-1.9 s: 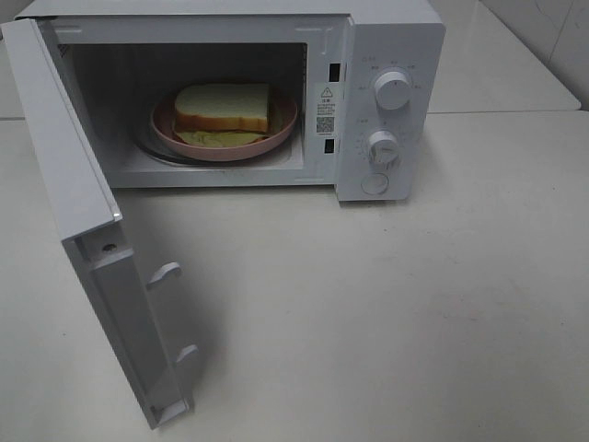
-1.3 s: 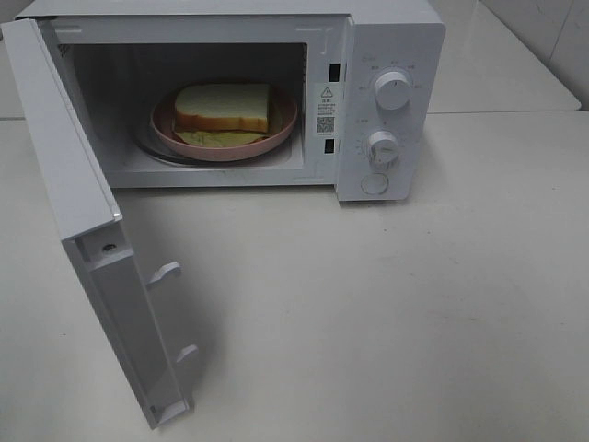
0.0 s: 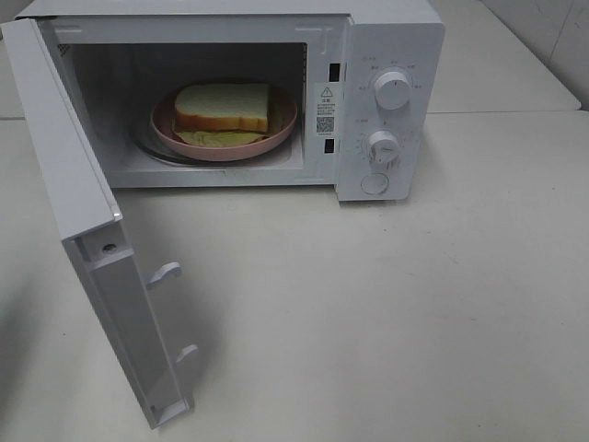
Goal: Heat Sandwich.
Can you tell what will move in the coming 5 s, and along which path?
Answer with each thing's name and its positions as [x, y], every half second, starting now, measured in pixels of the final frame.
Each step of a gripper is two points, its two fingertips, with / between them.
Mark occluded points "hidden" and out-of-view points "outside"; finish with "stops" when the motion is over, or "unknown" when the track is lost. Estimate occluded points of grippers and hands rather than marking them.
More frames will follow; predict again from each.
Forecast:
microwave door: [90, 214] [90, 214] [98, 211] [169, 168] [187, 131] [190, 120] [190, 118] [190, 114] stops
left gripper: outside outside [44, 147]/[49, 155] [100, 141]/[104, 148] [147, 110]/[151, 118] [195, 87]/[199, 94] [243, 84]/[248, 91] [288, 88]/[292, 95] [319, 92]/[323, 97] [305, 90]/[310, 96] [281, 114]/[285, 120]

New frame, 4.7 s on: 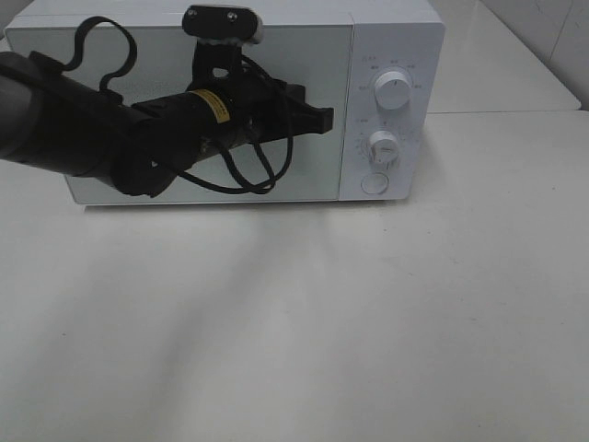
left gripper: [298, 89]/[303, 95] [269, 130]/[274, 137] [240, 172]/[245, 178] [195, 210]/[199, 218] [108, 255]/[110, 264] outside outside outside outside outside outside

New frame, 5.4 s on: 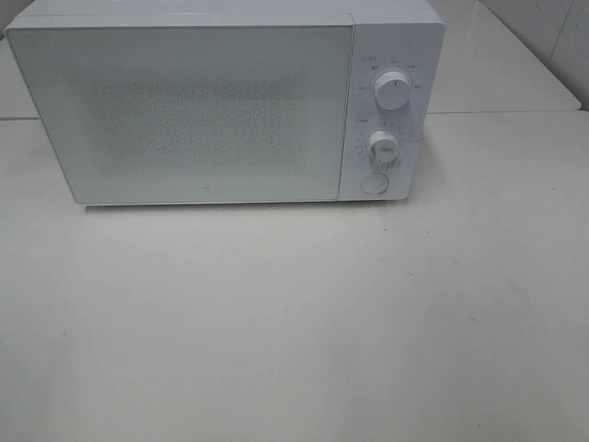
right gripper: outside outside outside outside outside [554, 127]/[560, 112] [509, 140]/[516, 129] [463, 154]/[472, 145] [423, 161]/[437, 155] [389, 159]/[415, 155] [355, 157]/[394, 155]

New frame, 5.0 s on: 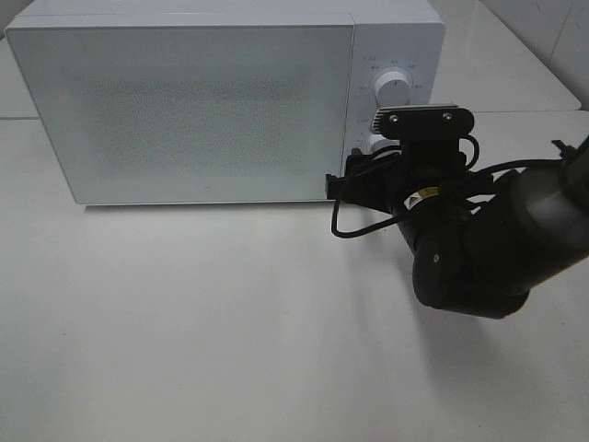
right gripper: [355, 157]/[394, 155] [352, 153]/[394, 151] [359, 150]/[400, 149] [364, 148]/[400, 148] [367, 148]/[394, 148] [369, 147]/[394, 149] [372, 143]/[393, 154] [378, 138]/[389, 158] [383, 135]/[384, 159] stops

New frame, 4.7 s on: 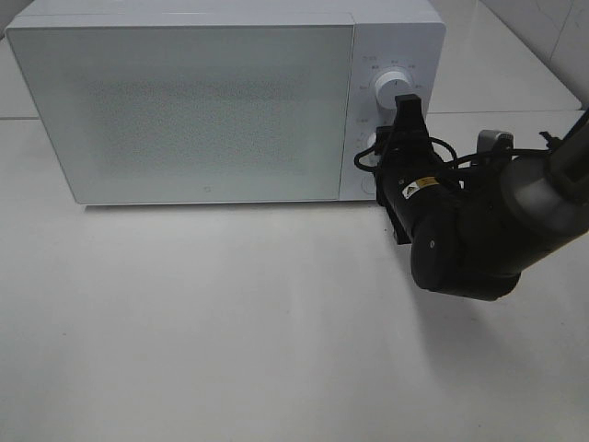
right gripper: [385, 135]/[382, 159] [385, 134]/[382, 160] [401, 122]/[397, 180] [409, 126]/[406, 187] [405, 145]/[412, 201] [374, 215]/[395, 222] [358, 314]/[368, 290] [399, 366]/[399, 349] outside outside outside

